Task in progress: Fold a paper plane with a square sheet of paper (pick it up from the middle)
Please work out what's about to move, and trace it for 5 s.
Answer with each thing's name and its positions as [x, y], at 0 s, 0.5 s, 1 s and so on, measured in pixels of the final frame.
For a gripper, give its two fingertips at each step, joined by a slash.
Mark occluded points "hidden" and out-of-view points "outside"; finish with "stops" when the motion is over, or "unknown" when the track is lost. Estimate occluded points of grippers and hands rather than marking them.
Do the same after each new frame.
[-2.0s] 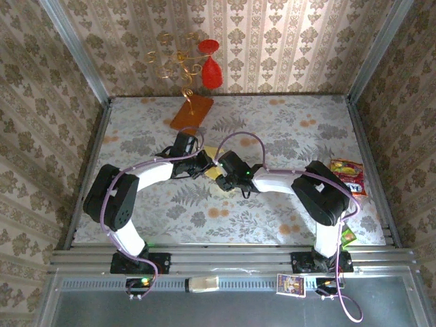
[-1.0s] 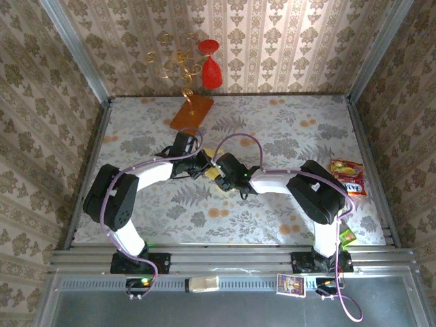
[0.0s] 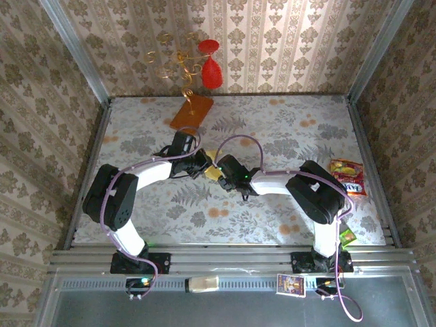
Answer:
robot's left gripper: [213, 165]/[213, 165] [205, 162]/[208, 159] [190, 162]/[194, 158] [202, 175]/[204, 172] [204, 173]/[207, 171] [204, 173]/[207, 171] [204, 173]/[207, 171] [204, 173]/[207, 171] [204, 173]/[207, 171] [202, 170]/[205, 167] [208, 171]/[210, 169]
robot's right gripper: [225, 177]/[230, 173] [225, 177]/[228, 175] [222, 180]/[226, 177] [222, 180]/[226, 178] [221, 182]/[227, 179] [221, 184]/[228, 180] [223, 183]/[228, 181] [223, 184]/[228, 182] [224, 184]/[227, 182] [223, 186]/[225, 185] [221, 189]/[223, 189]

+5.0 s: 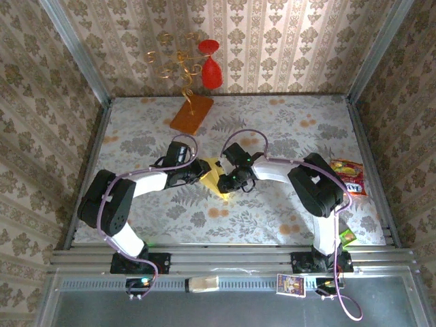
robot's left gripper: [208, 171]/[210, 169] [215, 172]/[217, 170] [221, 171]/[223, 170] [222, 172]/[224, 171] [223, 172]/[224, 171] [223, 172]/[224, 171] [222, 172]/[224, 171] [222, 172]/[224, 171] [222, 172]/[224, 171] [220, 174]/[222, 173] [219, 174]/[220, 173]
robot's right gripper: [221, 189]/[223, 189] [226, 192]/[227, 191] [227, 192]/[229, 192] [227, 191]/[229, 191] [229, 190]/[235, 190] [226, 186]/[235, 186] stops

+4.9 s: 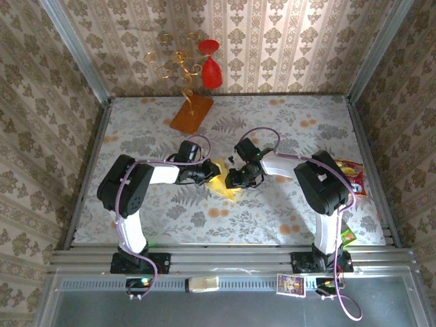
robot's right gripper: [228, 187]/[233, 187] [229, 188]/[233, 187] [229, 188]/[233, 188] [229, 188]/[232, 188] [229, 188]/[232, 188] [227, 187]/[234, 187] [231, 188]/[236, 189] [233, 192]/[237, 193] stops

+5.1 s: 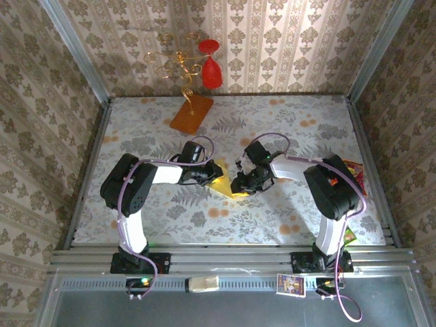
robot's right gripper: [233, 193]/[238, 193] [224, 187]/[226, 187] [224, 187]/[226, 187] [224, 188]/[226, 188] [224, 189]/[226, 189] [225, 191]/[227, 191] [228, 196]/[230, 196] [231, 200]/[233, 200] [239, 204]/[241, 204] [229, 187]/[230, 187] [227, 189]/[228, 189]

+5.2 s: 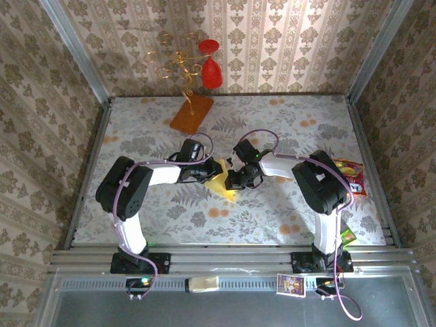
robot's left gripper: [222, 173]/[223, 172] [224, 176]/[226, 175] [220, 174]/[221, 173] [204, 162]/[205, 161] [199, 155]/[201, 154] [220, 172]/[222, 172] [205, 161]/[206, 160] [201, 154]/[202, 153] [217, 165]/[219, 165] stops
robot's right gripper: [228, 189]/[228, 189] [228, 189]/[228, 189] [229, 190]/[229, 190] [229, 190]/[229, 190] [229, 190]/[229, 190] [229, 190]/[229, 190] [229, 190]/[229, 190] [229, 190]/[229, 190] [228, 190]/[229, 190] [224, 182]/[225, 182] [220, 182]/[221, 182]

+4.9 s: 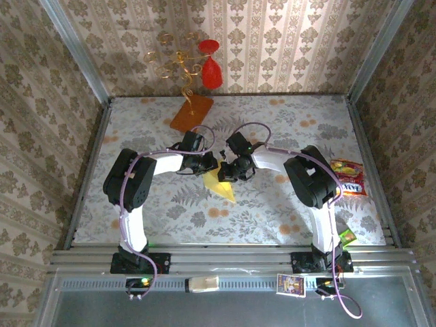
yellow sheet of paper: [217, 178] [217, 178] [217, 178] [217, 177] [217, 176] [219, 168] [221, 158] [223, 148] [221, 140] [220, 133] [218, 131]
robot's left gripper: [216, 167]/[217, 167] [215, 167]/[216, 167] [216, 166]/[217, 166] [204, 152]/[212, 147] [188, 166]/[204, 155] [188, 165]/[204, 155] [191, 165]/[206, 155] [206, 156]/[219, 149] [211, 161]/[224, 153] [222, 159]/[232, 150] [220, 147]/[227, 141]
robot's right gripper: [220, 181]/[221, 181] [225, 187]/[225, 187] [238, 204]/[239, 204] [232, 172]/[239, 173] [228, 170]/[234, 171] [226, 172]/[230, 173] [227, 171]/[227, 171] [229, 145]/[229, 146] [230, 137]/[230, 137] [230, 129]/[230, 129] [230, 129]/[231, 129]

